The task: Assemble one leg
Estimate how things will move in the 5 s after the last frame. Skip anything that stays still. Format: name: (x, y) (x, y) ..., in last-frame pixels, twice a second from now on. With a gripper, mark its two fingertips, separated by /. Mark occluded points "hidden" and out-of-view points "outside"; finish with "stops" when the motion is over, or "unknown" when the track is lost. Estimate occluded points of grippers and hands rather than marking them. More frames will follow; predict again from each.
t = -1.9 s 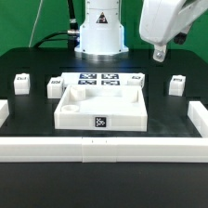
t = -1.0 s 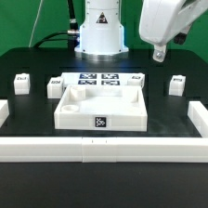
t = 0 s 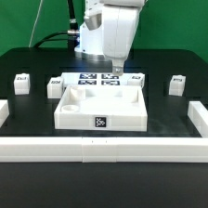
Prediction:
white square tabletop: (101, 107) (101, 107) (101, 107) (101, 108) (101, 109) (101, 110) (109, 112) (126, 117) (139, 120) (150, 122) (153, 123)
gripper: (118, 73)/(123, 60) (115, 79)/(115, 68) (111, 94)/(112, 80) (111, 101)/(112, 86) (111, 97)/(112, 91) (112, 94)/(112, 93) (114, 94)/(115, 93) (131, 101)/(131, 99) (139, 102)/(138, 100) (151, 105)/(150, 103) (157, 106)/(156, 104)

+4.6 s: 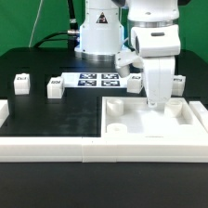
white square tabletop: (152, 123) (154, 123) (155, 123) stops
gripper: (154, 105)/(153, 104) (157, 106)/(156, 103) (158, 112)/(154, 98) (158, 112)/(153, 97) (156, 80)/(157, 70) (153, 80)/(160, 70) (149, 79)/(173, 72) (160, 77)/(190, 74) (159, 77)/(189, 78) (160, 77)/(189, 78) (158, 75)/(187, 76)

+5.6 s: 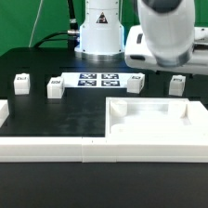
white table leg with tags: (177, 85) (177, 85) (177, 85) (177, 83) (178, 77) (182, 60) (184, 64) (187, 56) (184, 58) (182, 59) (185, 63)
gripper: (161, 75)/(190, 77) (165, 82)/(192, 84) (171, 82)/(187, 84) (173, 82)/(185, 83) (174, 74)/(186, 75) (177, 58)/(191, 58) (178, 65)/(192, 64) (180, 56)/(195, 55) (188, 59)/(203, 57) (173, 61)/(188, 59) (173, 61)/(189, 59)

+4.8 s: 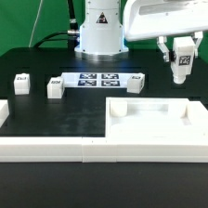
white table leg with tags: (182, 59) (189, 68) (193, 77) (190, 81) (199, 97) (198, 104) (197, 109) stops
gripper: (174, 60)/(189, 58) (177, 66)/(193, 64) (183, 79)/(199, 77) (179, 84)/(196, 83) (189, 97)/(206, 95) (186, 109)/(203, 107) (187, 111)/(205, 109) (181, 112)/outside (176, 113)/outside (180, 88)/outside (175, 101)/outside

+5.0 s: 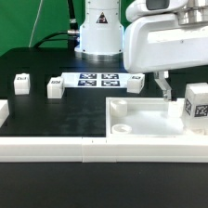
gripper: (175, 101)/outside (176, 101)/outside (184, 99)/outside (187, 99)/(205, 95) (190, 97)/outside (200, 95)/outside (193, 94)/outside (177, 98)/outside (183, 101)/outside (185, 102)/outside (192, 101)/outside

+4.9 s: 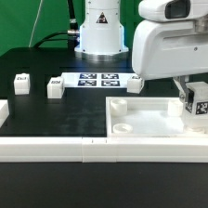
white table leg with tags: (197, 109) (197, 109) (196, 109) (196, 109) (197, 109) (197, 109) (197, 109) (196, 109) (192, 109) (195, 109) (196, 110)
gripper: (192, 101)/outside (189, 100)/outside (189, 99)/(205, 103) (191, 97)/(200, 104) (189, 94)/outside (180, 96)/outside (178, 99)/outside (173, 103)/outside (184, 102)/(203, 100) (186, 101)/(206, 102) (188, 100)/(206, 104)

